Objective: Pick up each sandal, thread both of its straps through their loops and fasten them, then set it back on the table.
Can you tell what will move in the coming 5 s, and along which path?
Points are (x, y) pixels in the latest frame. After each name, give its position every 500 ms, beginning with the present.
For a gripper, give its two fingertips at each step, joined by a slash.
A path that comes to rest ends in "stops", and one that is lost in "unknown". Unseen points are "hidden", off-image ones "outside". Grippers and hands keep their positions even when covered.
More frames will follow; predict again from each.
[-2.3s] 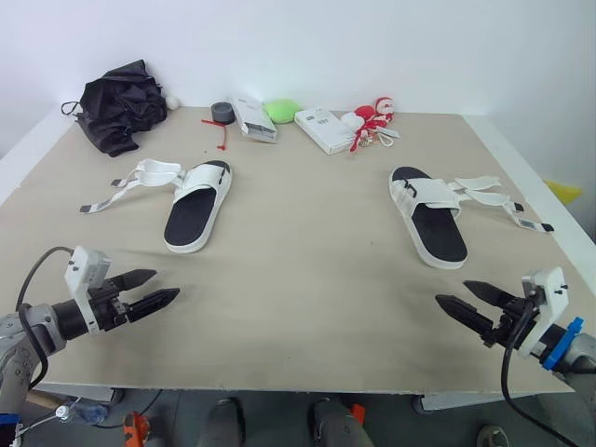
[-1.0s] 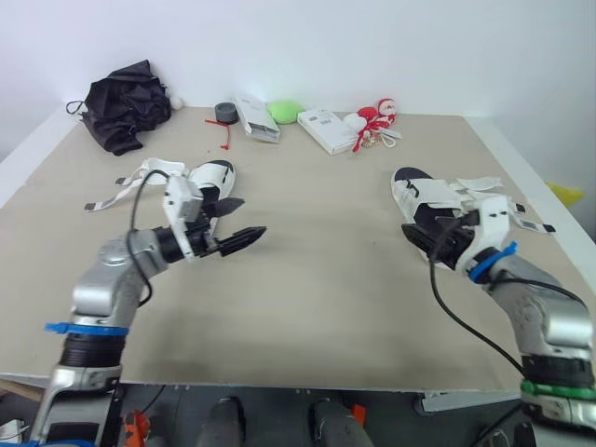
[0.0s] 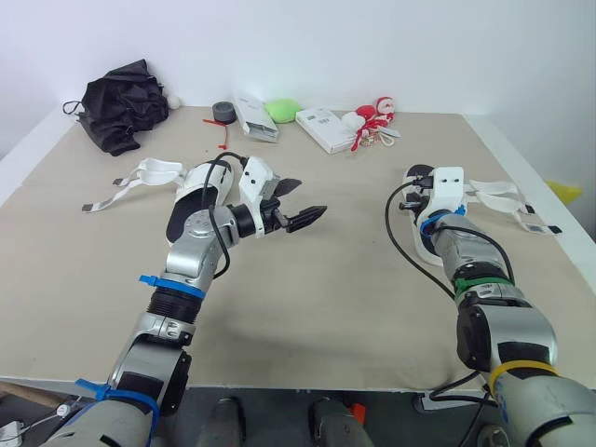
white sandal with black insole: (441, 212) (399, 231) (357, 250) (315, 268) (316, 267) (321, 267) (327, 267) stops
left gripper: (303, 182)/(328, 207) (289, 205)/(307, 224) (275, 229)/(286, 241) (261, 253)/(264, 258) (265, 261)/(268, 265) (271, 265)/(274, 268) (278, 266)/(280, 270) (278, 263)/(280, 267) stops
right gripper: (411, 191)/(419, 187) (373, 224)/(380, 220) (336, 258)/(341, 253) (299, 291)/(303, 286) (301, 290)/(305, 285) (316, 293)/(320, 280) (334, 286)/(339, 265) (330, 234)/(338, 227) (318, 209)/(326, 210) (305, 184)/(314, 193) (310, 172)/(316, 179)

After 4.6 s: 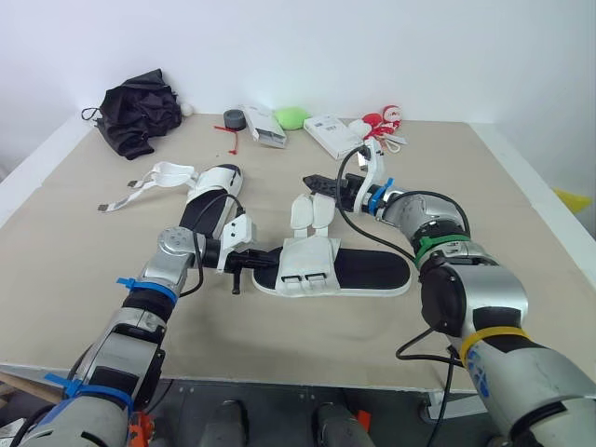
left gripper: (277, 260)/(278, 264) (277, 260)/(278, 264) (280, 260)/(282, 264) (282, 260)/(283, 264) (283, 260)/(285, 264) (284, 260)/(286, 264) (285, 260)/(286, 264) (287, 263)/(288, 267) stops
right gripper: (303, 179)/(312, 190) (312, 170)/(317, 176) (302, 170)/(306, 173) (306, 190)/(310, 194) (310, 211)/(314, 215) (315, 232)/(319, 237) (341, 254)/(345, 249) (372, 313)/(373, 290) (361, 334)/(365, 305) (340, 333)/(347, 307) (331, 318)/(335, 313)

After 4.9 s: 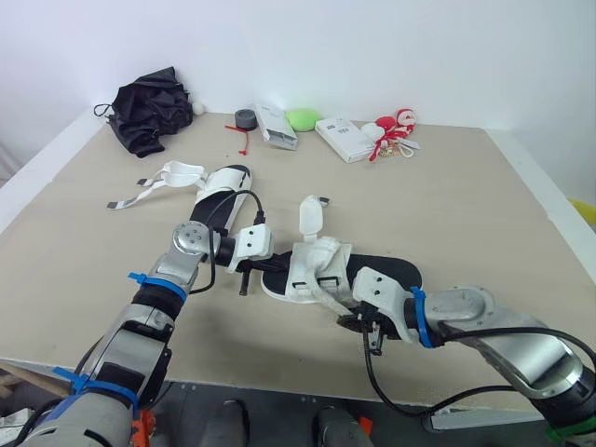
right gripper: (336, 321)/(340, 316) (311, 304)/(316, 300) (307, 282)/(313, 282) (306, 266)/(312, 269) (313, 262)/(319, 265) (312, 257)/(317, 261) (311, 255)/(316, 259) (309, 257)/(315, 261) (307, 260)/(313, 264) (313, 244)/(320, 248) (311, 263)/(317, 267)

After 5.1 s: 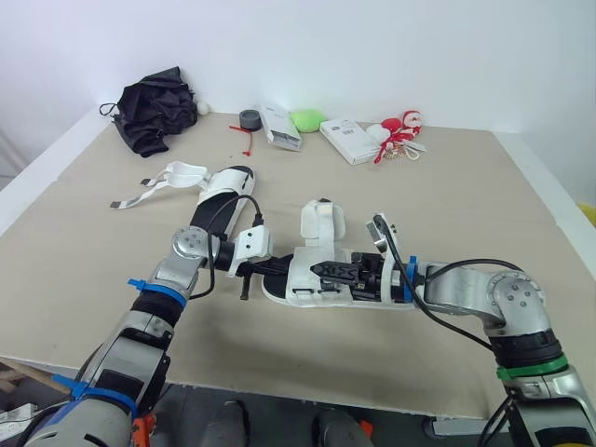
right gripper: (310, 268)/(316, 272) (311, 273)/(317, 277) (306, 286)/(313, 288) (303, 268)/(312, 271) (302, 260)/(311, 263) (304, 264)/(311, 266) (306, 277)/(312, 279) (310, 297)/(319, 292) (332, 341)/(347, 308) (321, 333)/(337, 306) (309, 318)/(320, 304)

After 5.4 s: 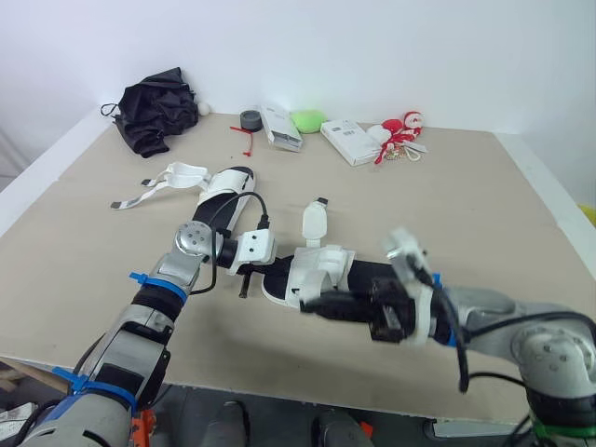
right gripper: (300, 306)/(305, 302) (309, 225)/(315, 228) (329, 230)/(334, 237) (323, 215)/(330, 222) (317, 199)/(326, 207) (305, 188)/(314, 196) (293, 177)/(301, 185) (284, 169)/(292, 178) (288, 183)/(303, 174) (288, 205)/(304, 177) (292, 216)/(293, 184)

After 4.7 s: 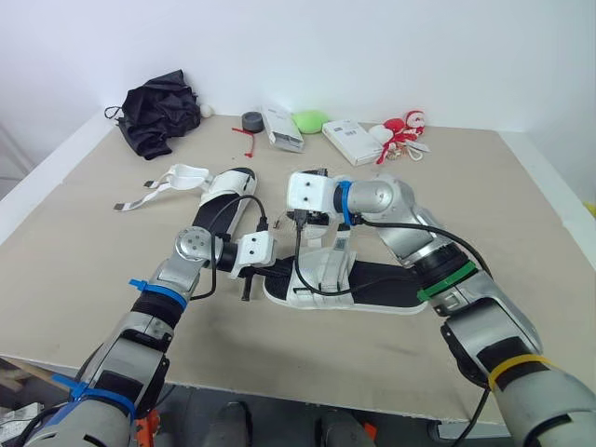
right gripper: (288, 214)/(301, 182) (293, 215)/(294, 193) (294, 208)/(296, 202) (291, 206)/(294, 201) (284, 216)/(287, 210) (282, 232)/(285, 222) (301, 269)/(302, 246) (319, 306)/(318, 271) (309, 341)/(315, 314) (282, 332)/(294, 322) (274, 330)/(284, 331)

